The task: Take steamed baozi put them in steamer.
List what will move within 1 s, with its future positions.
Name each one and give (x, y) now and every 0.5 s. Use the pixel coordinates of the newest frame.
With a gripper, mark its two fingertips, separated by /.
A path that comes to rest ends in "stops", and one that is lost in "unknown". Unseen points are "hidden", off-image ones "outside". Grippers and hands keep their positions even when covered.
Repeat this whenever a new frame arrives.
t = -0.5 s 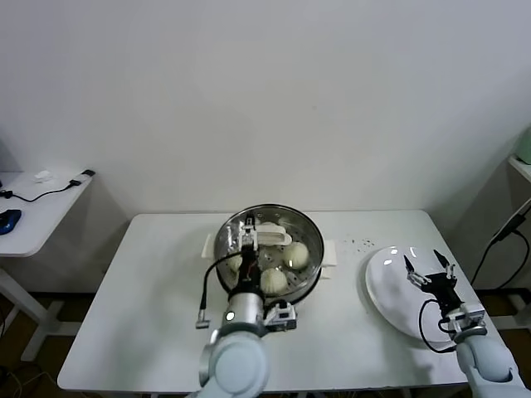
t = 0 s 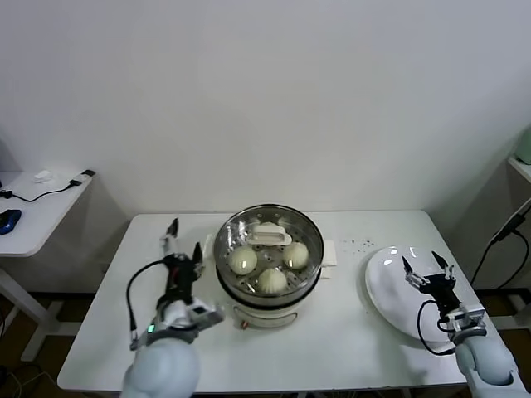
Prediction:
robot's left gripper: (187, 214)/(207, 238) (132, 252)/(170, 262) (111, 275)/(152, 276)
robot's right gripper: (431, 254)/(401, 259) (423, 256)/(393, 261) (419, 258)/(389, 262)

